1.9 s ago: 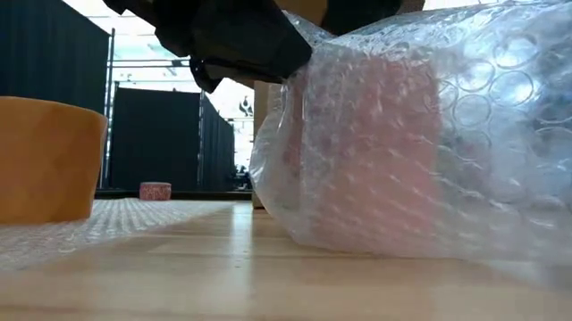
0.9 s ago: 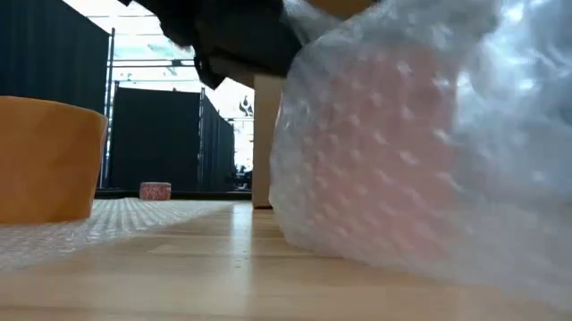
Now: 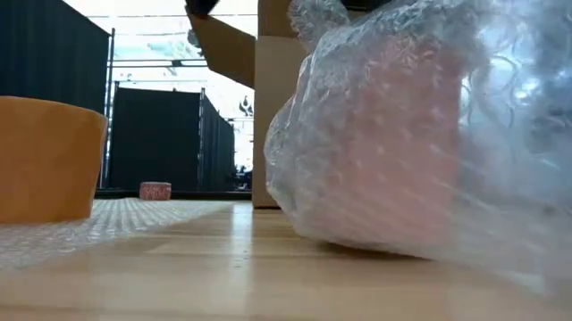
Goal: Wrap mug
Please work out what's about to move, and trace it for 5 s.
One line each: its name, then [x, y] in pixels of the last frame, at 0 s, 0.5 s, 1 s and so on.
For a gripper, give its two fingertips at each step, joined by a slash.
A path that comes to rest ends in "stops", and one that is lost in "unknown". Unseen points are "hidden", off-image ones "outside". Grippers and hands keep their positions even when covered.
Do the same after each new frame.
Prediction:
pink mug: [388, 145] [395, 148] [410, 151] [426, 153] [435, 163] [447, 175] [436, 179] [425, 183] [464, 183] [492, 183] [499, 183]
bubble wrap sheet: [432, 137] [433, 141] [439, 143] [446, 143] [450, 148] [455, 154] [449, 156] [443, 159] [462, 158] [478, 157] [484, 158]
left gripper: [204, 12]/[197, 7] [300, 43]/[292, 45] [366, 57]/[358, 64] [377, 50]/[369, 57] [362, 91]/[359, 94] [348, 160]/[355, 152] [352, 165]/[365, 153] [356, 169]/[375, 153] [400, 171]/[409, 155] [440, 174]/[440, 160] [460, 179]/[456, 166]
right gripper: [366, 49]/[377, 55] [380, 55]/[391, 61] [392, 60]/[403, 66] [396, 61]/[407, 66] [395, 62]/[408, 63] [403, 77]/[416, 75] [416, 101]/[429, 104] [429, 125]/[442, 132] [416, 105]/[427, 115] [408, 98]/[419, 109] [435, 75]/[452, 93]

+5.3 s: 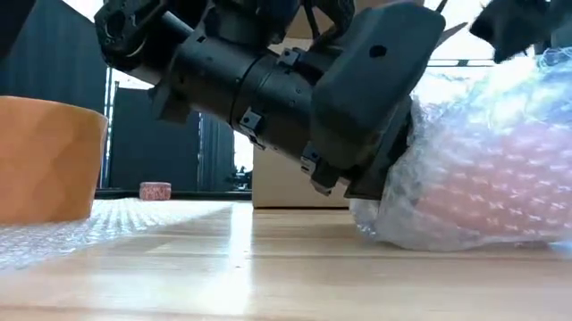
pink mug: [496, 183] [501, 175] [507, 167] [467, 152] [343, 126] [320, 148] [355, 155] [362, 156] [369, 156] [377, 156] [388, 154]
bubble wrap sheet: [483, 159] [488, 152] [492, 146] [470, 128] [399, 93] [395, 111] [423, 131] [429, 136] [432, 136] stops
left gripper: [460, 180]/[456, 167] [475, 169]/[466, 162] [489, 158]/[476, 157] [447, 124]/[435, 126] [350, 86]/[340, 91] [326, 92]/[315, 97] [345, 86]/[324, 90] [313, 43]/[301, 39] [302, 87]/[297, 80] [299, 155]/[299, 146] [293, 171]/[295, 162]
right gripper: [474, 30]/[499, 61] [498, 39]/[519, 63] [522, 47]/[539, 66] [479, 77]/[504, 91] [403, 206]/[440, 205] [445, 200]/[485, 200] [469, 137]/[494, 152] [477, 96]/[507, 118] [464, 110]/[488, 137] [445, 137]/[462, 170] [440, 141]/[448, 173]

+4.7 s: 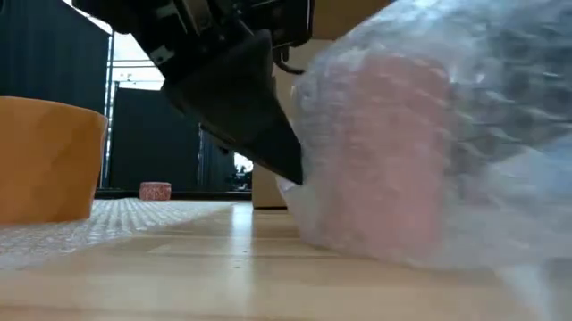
pink mug: [381, 156] [385, 155] [382, 155] [381, 153] [379, 152] [377, 152] [377, 152] [376, 152] [379, 152] [390, 151] [405, 147]
bubble wrap sheet: [436, 136] [429, 139] [427, 140] [418, 142] [405, 144] [402, 144] [402, 144] [403, 144] [414, 142] [426, 140] [430, 138]
left gripper: [299, 183]/[300, 173] [258, 162]/[263, 153] [241, 174]/[246, 167] [248, 180]/[251, 174] [222, 157]/[227, 150] [193, 123]/[201, 116] [206, 118]/[216, 111] [192, 140]/[217, 135] [224, 150]/[241, 143] [276, 129]/[258, 142] [310, 122]/[292, 141]
right gripper: [438, 147]/[451, 183] [452, 137]/[458, 180] [481, 144]/[472, 190] [487, 156]/[485, 192] [499, 152]/[510, 181] [528, 135]/[537, 161] [536, 129]/[545, 156] [534, 124]/[542, 151] [526, 131]/[537, 158] [493, 144]/[506, 158] [484, 143]/[496, 150]

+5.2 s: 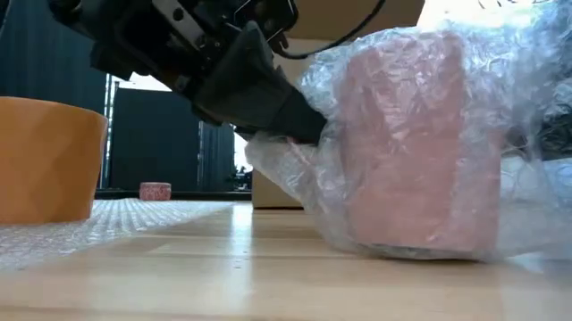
pink mug: [411, 144] [404, 91] hidden hidden hidden hidden hidden hidden hidden hidden hidden
bubble wrap sheet: [429, 137] [420, 86] hidden hidden hidden hidden hidden hidden hidden hidden hidden
left gripper: [324, 127]/[315, 141] [310, 71]/[302, 96] outside outside outside outside outside [326, 58]/[317, 62] [322, 85]/[313, 88] [318, 118]/[308, 120] [321, 104]/[308, 107]
right gripper: [492, 141]/[502, 148] [514, 120]/[527, 138] outside outside outside [525, 22]/[534, 25] [506, 55]/[513, 52] [497, 58]/[505, 58] stops

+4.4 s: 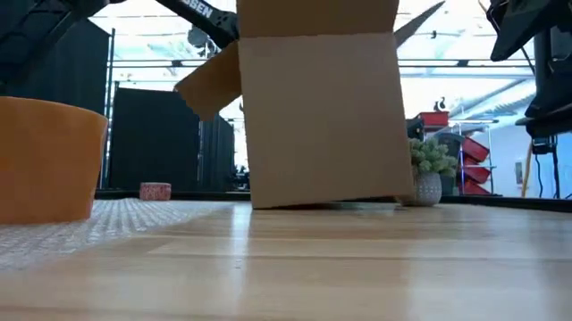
cardboard box: [323, 104] [326, 106] [330, 107] stops
left gripper: [317, 120]/[308, 123] [320, 107]/[308, 110] [323, 94]/[308, 97] [326, 80]/[308, 84] [333, 78]/[316, 82] [339, 98]/[321, 101] [329, 72]/[312, 75] [313, 31]/[295, 34] outside outside outside
right gripper: [493, 60]/[501, 61] [494, 61]/[502, 61] [494, 62]/[502, 62] [494, 62]/[502, 62] [494, 65]/[502, 65] [494, 64]/[502, 64] [502, 55]/[510, 55] [502, 16]/[511, 16] outside outside outside

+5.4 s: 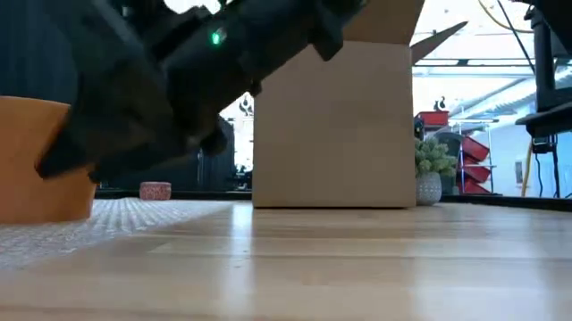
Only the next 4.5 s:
orange mug: [40, 160] [40, 160] [46, 159] [77, 154] [106, 153] [114, 153] stops
bubble wrap sheet: [80, 223] [80, 225] [85, 241] [122, 240] [159, 212] [170, 199] [170, 198] [168, 195] [163, 190] [147, 177]
right gripper: [40, 172]/[94, 177] [29, 185]/[89, 190] [68, 217]/[106, 220] [200, 246]/[216, 248] [297, 161]/[309, 163] outside outside [331, 125]/[389, 216] [279, 214]/[339, 277] [290, 189]/[307, 212]

